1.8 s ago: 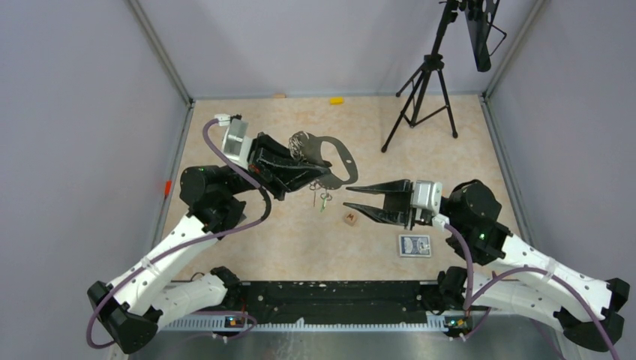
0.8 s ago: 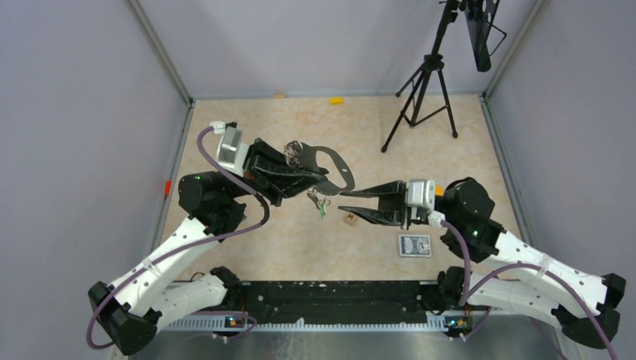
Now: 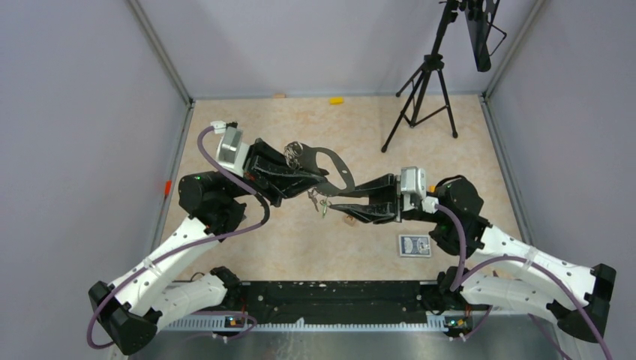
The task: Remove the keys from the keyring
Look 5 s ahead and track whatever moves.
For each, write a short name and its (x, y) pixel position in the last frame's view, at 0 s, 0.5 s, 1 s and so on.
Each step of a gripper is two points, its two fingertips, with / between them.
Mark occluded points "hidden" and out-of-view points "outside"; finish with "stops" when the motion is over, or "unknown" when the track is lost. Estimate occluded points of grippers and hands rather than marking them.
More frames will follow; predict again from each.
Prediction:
key with green tag: (324, 210) (323, 211) (325, 209) (328, 208) (333, 204) (337, 204) (339, 215) (331, 215) stops
robot's right gripper: (331, 203)/(332, 195) (329, 205)/(329, 198) (327, 200)/(328, 197) (328, 198)/(328, 198) (339, 195)/(339, 195) (346, 193)/(346, 193) (343, 212)/(343, 212) (334, 216)/(334, 216) (328, 211)/(328, 211) (334, 217)/(334, 213) (337, 217)/(338, 213)

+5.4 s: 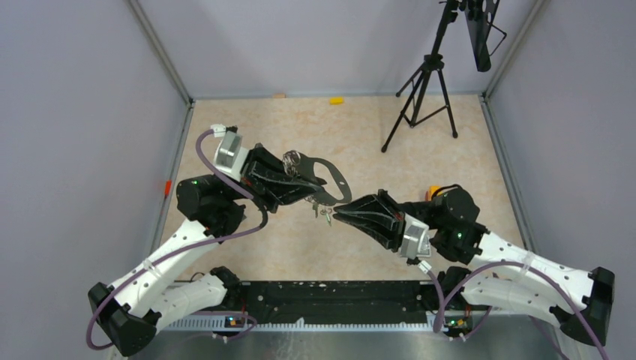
robot's right gripper: (334, 215)/(335, 211) (329, 209)/(330, 206) (330, 210)/(331, 205) (332, 202)/(333, 198) (334, 200)/(335, 193) (332, 209)/(332, 202) (328, 206)/(328, 200) (325, 209)/(325, 204) (321, 210)/(321, 204) stops

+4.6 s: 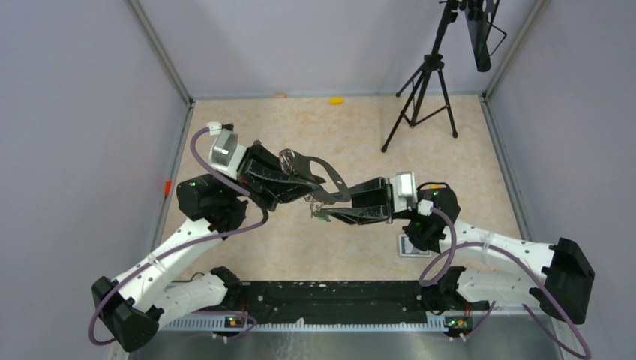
metal keyring plate: (315, 177) (315, 178) (317, 176) (319, 171) (320, 167) (320, 165) (321, 164) (319, 161) (317, 158) stops
silver key: (313, 209) (312, 208) (312, 207) (313, 206) (314, 203) (315, 203) (317, 204) (314, 202) (311, 198) stops
robot's left gripper: (322, 182)/(322, 183) (322, 182)/(322, 183) (322, 183)/(322, 184) (325, 175)/(325, 175) (325, 172)/(325, 173) (325, 172)/(325, 173) (326, 172)/(326, 172) (326, 171)/(326, 172) (323, 166)/(323, 166) stops
robot's right gripper: (320, 208)/(319, 199) (319, 205)/(319, 203) (320, 204)/(320, 204) (324, 205)/(324, 204) (324, 208)/(324, 203) (325, 207)/(325, 199) (330, 203)/(331, 194) (338, 198)/(340, 187) (335, 205)/(338, 191) (327, 208)/(329, 190) (323, 207)/(324, 192)

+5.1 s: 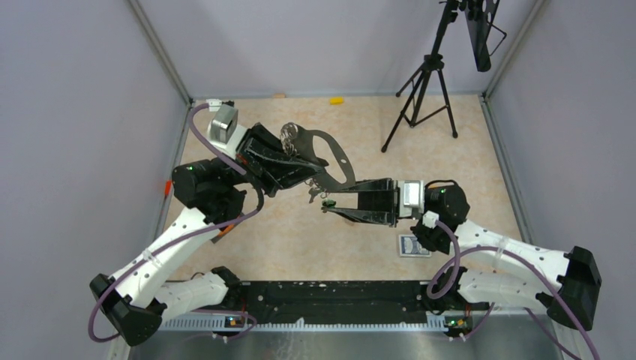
key with green tag: (328, 205) (326, 203) (326, 200) (330, 197) (333, 195) (333, 187) (334, 195) (337, 201) (339, 201) (340, 197) (338, 193)
robot's left gripper: (325, 164)/(325, 164) (324, 163)/(324, 164) (324, 163)/(324, 163) (327, 149)/(327, 149) (327, 150)/(327, 150) (328, 154)/(328, 155) (326, 156)/(326, 156) (326, 156)/(326, 156) (321, 158)/(321, 158) (319, 161)/(319, 161) (318, 166)/(318, 167)
robot's right gripper: (324, 206)/(324, 193) (324, 205)/(324, 194) (322, 202)/(322, 199) (325, 203)/(325, 203) (329, 197)/(329, 197) (331, 185)/(331, 185) (332, 194)/(332, 194) (334, 200)/(334, 200) (336, 200)/(336, 200) (337, 195)/(337, 195) (335, 191)/(335, 191)

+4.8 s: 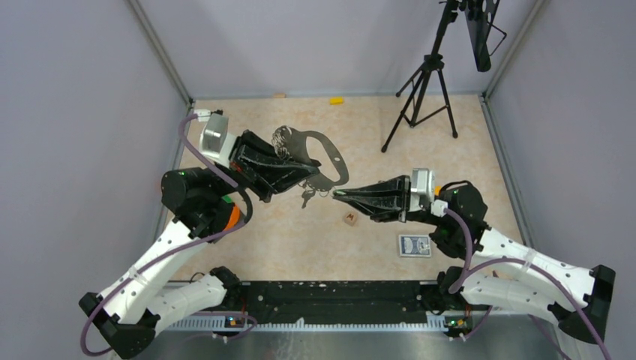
key with green tag: (339, 193) (336, 192) (337, 197) (334, 199) (328, 199) (329, 198) (319, 208) (315, 211) (326, 205) (326, 210) (324, 211)
robot's right gripper: (336, 192)/(336, 192) (332, 188)/(332, 188) (335, 194)/(335, 194) (332, 199)/(332, 199) (325, 198)/(325, 198) (329, 198)/(330, 196) (330, 202)/(331, 196) (331, 208)/(331, 201) (328, 214)/(328, 206) (340, 192)/(341, 188) (325, 186)/(326, 181)

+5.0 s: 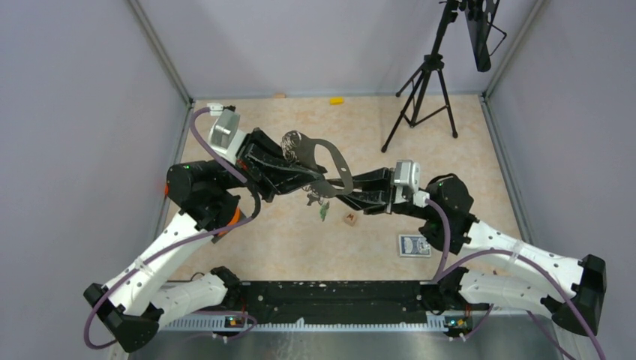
robot's right gripper: (325, 187)/(326, 182) (324, 193)/(325, 187) (321, 198)/(321, 192) (319, 201)/(319, 196) (316, 205)/(315, 200) (318, 206)/(317, 200) (320, 209)/(319, 203) (322, 208)/(320, 202) (319, 208)/(318, 203) (322, 209)/(320, 203) (322, 213)/(321, 208)

